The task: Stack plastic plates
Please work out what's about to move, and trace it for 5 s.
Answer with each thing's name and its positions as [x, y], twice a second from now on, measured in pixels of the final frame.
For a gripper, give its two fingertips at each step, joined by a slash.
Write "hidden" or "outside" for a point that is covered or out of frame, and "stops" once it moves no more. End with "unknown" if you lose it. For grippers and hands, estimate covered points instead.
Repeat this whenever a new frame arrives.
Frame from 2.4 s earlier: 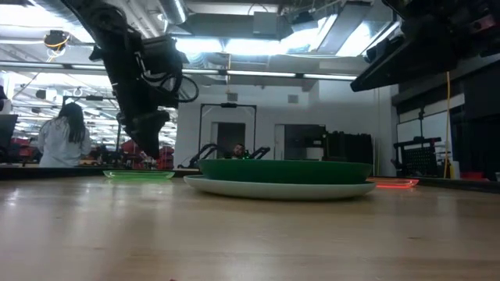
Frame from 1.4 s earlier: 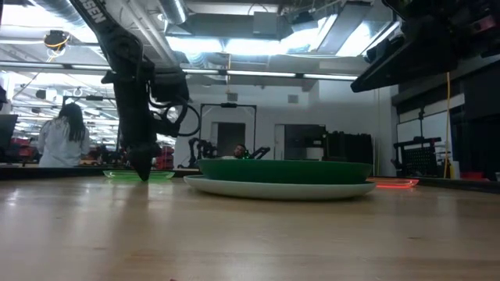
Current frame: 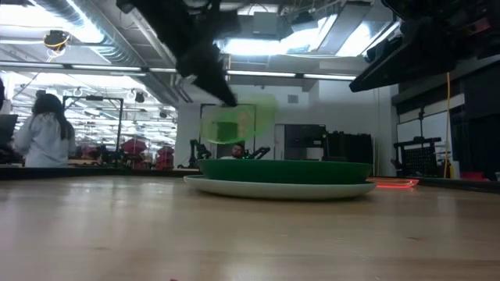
translucent orange plate: [385, 182] [385, 182] [385, 182] [385, 182] [385, 182] [385, 182] [385, 182] [385, 182] [381, 181] [367, 177] [345, 160]
robot's left gripper: [234, 105]/[234, 105] [275, 113]/[275, 113] [275, 126]/[275, 127] [274, 83]/[273, 81] [244, 36]/[239, 23] [240, 45]/[237, 34] [241, 48]/[239, 38] [240, 54]/[238, 44] stops
robot's right gripper: [365, 73]/[355, 77] [365, 73]/[354, 77] [365, 73]/[354, 77] [363, 81]/[354, 83] [359, 125]/[358, 123] [362, 154]/[366, 150] [360, 173]/[365, 169] [366, 181]/[371, 177] [366, 179]/[367, 178] [356, 173]/[356, 173] [340, 147]/[340, 147]

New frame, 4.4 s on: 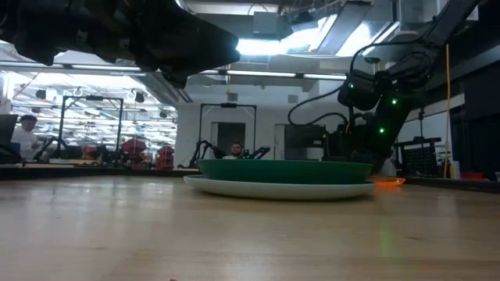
translucent orange plate: [372, 180] [349, 165] [329, 142] [309, 115] [292, 129] [288, 147] [286, 154] [287, 161] hidden hidden hidden
robot's left gripper: [240, 54]/[238, 44] [240, 54]/[238, 44] [242, 57]/[241, 48] [242, 57]/[241, 48] [242, 57]/[241, 48] [242, 58]/[241, 48] [241, 61]/[240, 52] [243, 63]/[242, 54] [247, 74]/[246, 67] [245, 88]/[245, 82] [242, 123]/[243, 116]
robot's right gripper: [359, 175]/[359, 175] [342, 153]/[342, 153] [335, 127]/[335, 127] [328, 88]/[328, 88] [316, 115]/[316, 115] [307, 141]/[307, 141] [307, 140]/[305, 137] [305, 133]/[299, 126] [315, 95]/[310, 91] [330, 102]/[323, 99] [335, 100]/[328, 97]

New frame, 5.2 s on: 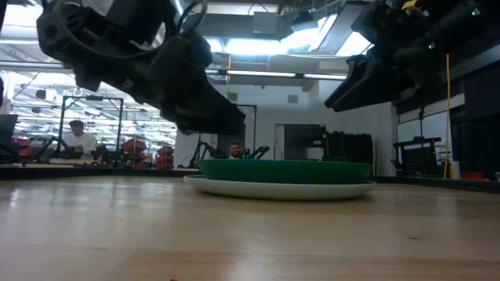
robot's left gripper: [242, 130]/[244, 121] [250, 138]/[256, 131] [253, 125]/[262, 119] [240, 133]/[251, 128] [231, 137]/[243, 132] [227, 141]/[239, 135] [225, 162]/[237, 156] [221, 166]/[234, 160] [222, 180]/[234, 174] [227, 180]/[239, 174] [228, 180]/[235, 177]

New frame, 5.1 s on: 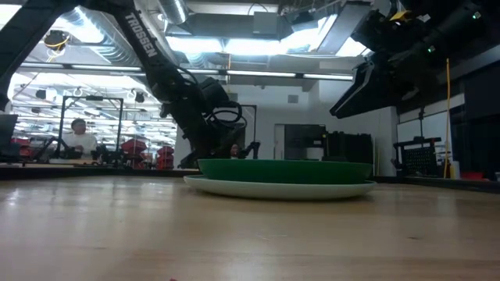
translucent green plate: hidden hidden hidden [274, 163] [283, 136] [296, 122] [295, 135] [291, 146] hidden hidden hidden
robot's left gripper: [228, 179]/[234, 177] [234, 175]/[235, 175] [241, 168]/[241, 168] [249, 159]/[249, 159] [254, 133]/[254, 133] [267, 115]/[267, 115] [267, 124]/[267, 124] [263, 140]/[263, 140] [261, 140]/[264, 138] [259, 94]/[260, 90] [221, 59]/[218, 54]
robot's right gripper: [338, 106]/[333, 105] [338, 106]/[333, 105] [339, 108]/[335, 106] [340, 109]/[336, 108] [346, 98]/[340, 94] [352, 57]/[344, 55] [358, 39]/[347, 38] [358, 40]/[348, 39] [358, 40]/[348, 39] [357, 38]/[347, 38] [356, 36]/[346, 36]

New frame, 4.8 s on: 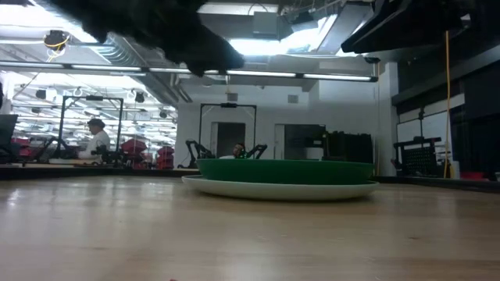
robot's left gripper: [245, 65]/[243, 60] [199, 61]/[196, 56] [177, 75]/[174, 71] [158, 79]/[155, 75] [157, 80]/[155, 75] [157, 80]/[156, 75] [149, 71]/[147, 66] [140, 65]/[139, 60] [131, 64]/[128, 58] [132, 67]/[128, 62] [132, 68]/[128, 63]
robot's right gripper: [357, 37]/[347, 37] [350, 37]/[341, 38] [352, 61]/[345, 60] [375, 63]/[369, 66] [387, 78]/[384, 80] [394, 65]/[391, 67] [401, 70]/[397, 72] [401, 65]/[397, 68] [400, 67]/[397, 69] [400, 67]/[397, 69] [397, 71]/[394, 73]

